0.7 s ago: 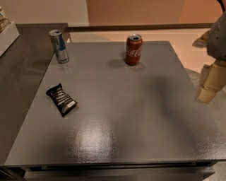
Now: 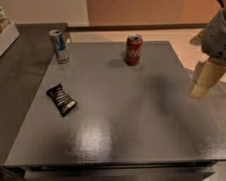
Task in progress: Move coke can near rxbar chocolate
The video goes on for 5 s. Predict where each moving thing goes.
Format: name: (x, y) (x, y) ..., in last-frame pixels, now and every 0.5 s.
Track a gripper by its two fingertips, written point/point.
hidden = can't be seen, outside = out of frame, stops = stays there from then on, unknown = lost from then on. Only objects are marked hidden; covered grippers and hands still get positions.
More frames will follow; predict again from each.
red Coca-Cola can: (133, 50) (133, 50) (133, 50) (133, 50) (133, 50) (134, 50) (135, 49) (134, 49) (123, 48) (109, 50) (96, 58)
robot gripper: (191, 96)/(190, 42) (169, 84)/(179, 38) (153, 74)/(167, 36) (139, 65)/(154, 36) (125, 55)/(141, 35) (127, 53)/(139, 38) (129, 52)/(137, 41) (128, 50)/(134, 43) (118, 50)/(124, 42) (104, 53)/(110, 44) (92, 62)/(96, 51)

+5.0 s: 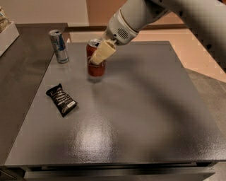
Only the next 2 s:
red Coca-Cola can: (96, 58) (90, 66) (84, 72) (81, 75) (81, 77)
robot gripper: (92, 62)/(96, 51) (86, 70)/(90, 59) (81, 75)/(84, 65) (77, 79)/(81, 68) (77, 82)/(81, 70)

